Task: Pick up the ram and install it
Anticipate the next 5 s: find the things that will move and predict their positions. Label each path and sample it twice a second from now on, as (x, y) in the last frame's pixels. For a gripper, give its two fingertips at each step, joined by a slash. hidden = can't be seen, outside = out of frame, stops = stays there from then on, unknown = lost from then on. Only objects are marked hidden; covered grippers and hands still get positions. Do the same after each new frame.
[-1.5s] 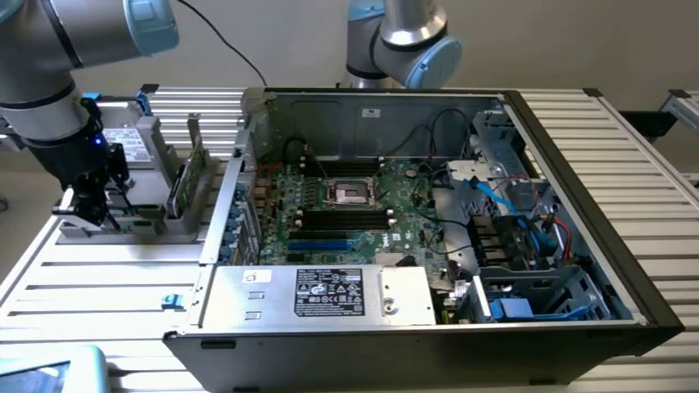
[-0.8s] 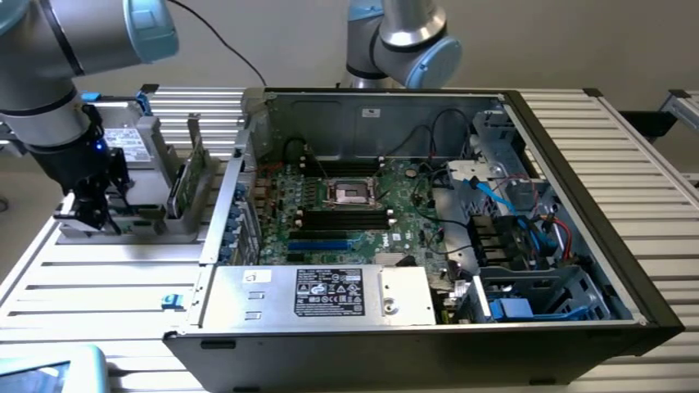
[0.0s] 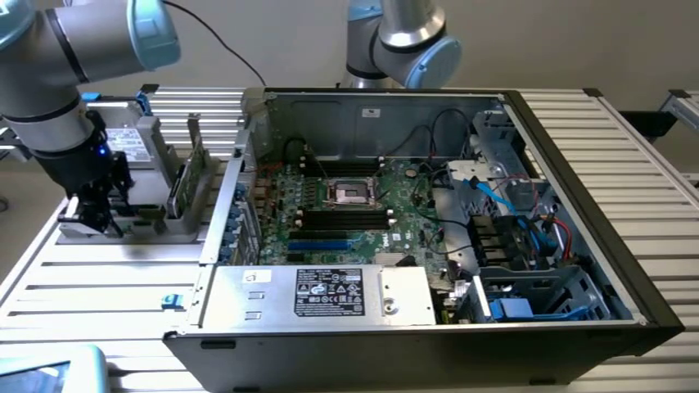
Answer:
green RAM stick: (111, 227) (108, 223) (104, 219) (101, 215) (97, 211) (89, 200) (82, 190) (75, 180) (69, 170) (72, 159) (74, 147)
black robot gripper: (121, 236)/(132, 217) (119, 230)/(128, 215) (117, 223)/(124, 212) (115, 217)/(120, 209) (114, 211)/(116, 206) (106, 200)/(108, 196) (100, 190)/(102, 185) (93, 180)/(95, 176) (88, 170)/(90, 166) (91, 159)/(93, 154) (94, 147)/(96, 143)

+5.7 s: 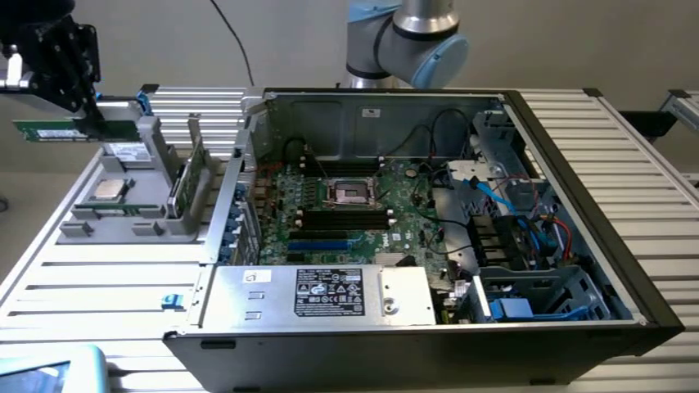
green RAM stick: (78, 131) (96, 129) (115, 126) (134, 124) (153, 122) (175, 121) (194, 121) (215, 121) (236, 121) (250, 120) (266, 120)
black robot gripper: (98, 131)/(100, 127) (116, 129)/(119, 124) (135, 126)/(137, 122) (153, 124)/(155, 120) (171, 122)/(174, 118) (193, 121)/(196, 117) (212, 121)/(214, 117) (231, 121)/(234, 117) (251, 121)/(253, 117) (266, 120)/(268, 116) (281, 120)/(282, 116)

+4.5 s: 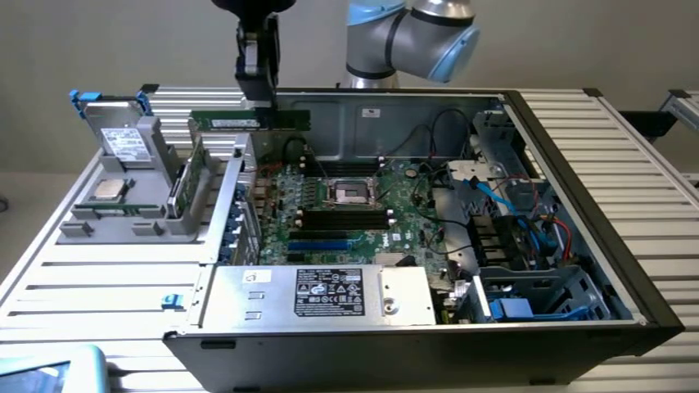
green RAM stick: (250, 120) (266, 120) (282, 120) (298, 121) (311, 120) (324, 119) (336, 118) (348, 117) (355, 116) (352, 115) (349, 115)
black robot gripper: (266, 120)/(268, 116) (281, 120)/(282, 116) (297, 120)/(298, 116) (313, 120)/(313, 116) (326, 119)/(326, 114) (338, 118)/(338, 113) (351, 116)/(351, 112) (364, 116)/(364, 111) (369, 115)/(369, 110) (366, 114)/(366, 110) (363, 114)/(363, 109)

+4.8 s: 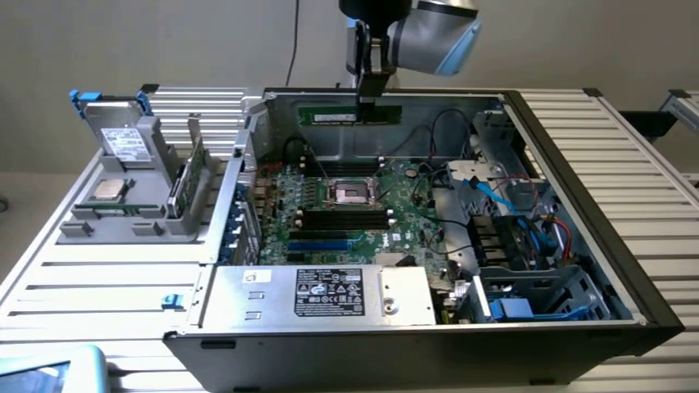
green RAM stick: (349, 115) (349, 115) (348, 116) (348, 116) (347, 117) (348, 120) (348, 123) (349, 129) (351, 135) (352, 141) (351, 149)
black robot gripper: (364, 114)/(364, 109) (363, 114)/(363, 110) (363, 115)/(363, 110) (362, 115)/(362, 111) (362, 116)/(362, 111) (362, 120)/(362, 115) (363, 123)/(363, 119) (364, 129)/(364, 125) (365, 135)/(365, 131) (366, 141)/(366, 136) (365, 149)/(365, 145)

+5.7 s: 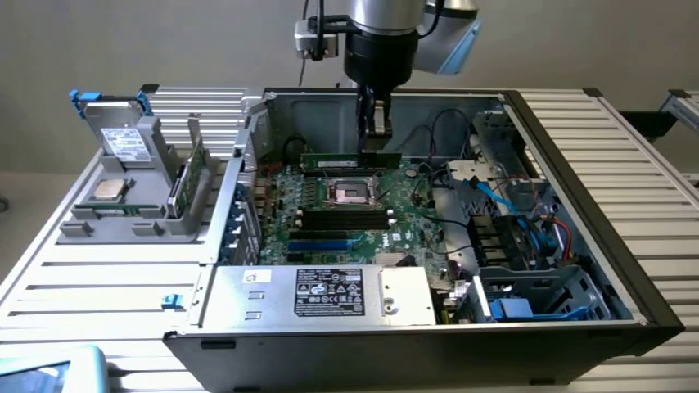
green RAM stick: (351, 162) (350, 166) (349, 169) (349, 170) (349, 174) (349, 178) (349, 182) (349, 186) (348, 190) (348, 194) (347, 198)
black robot gripper: (365, 162)/(365, 157) (364, 166)/(364, 162) (363, 169)/(363, 164) (363, 169)/(363, 165) (362, 173)/(362, 169) (362, 177)/(362, 173) (361, 182)/(361, 177) (361, 186)/(361, 181) (360, 190)/(360, 185) (360, 194)/(360, 189) (359, 197)/(359, 193)

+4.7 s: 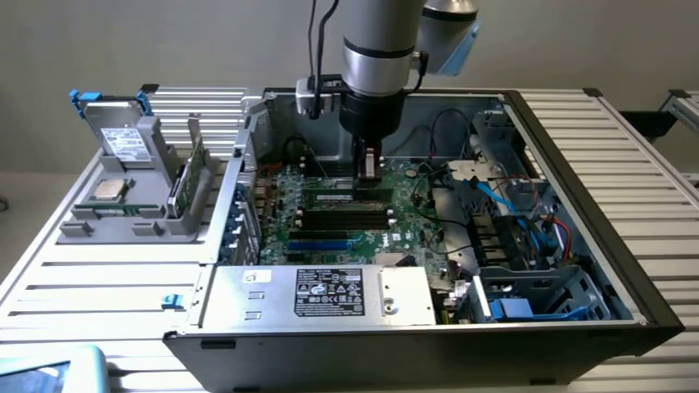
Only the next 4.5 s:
green RAM stick: (347, 195) (347, 199) (346, 202) (346, 204) (346, 207) (346, 210) stops
black robot gripper: (359, 195)/(359, 191) (359, 199)/(359, 194) (359, 202)/(359, 198) (359, 204)/(359, 200) (359, 207)/(359, 203) (358, 209)/(358, 205) stops

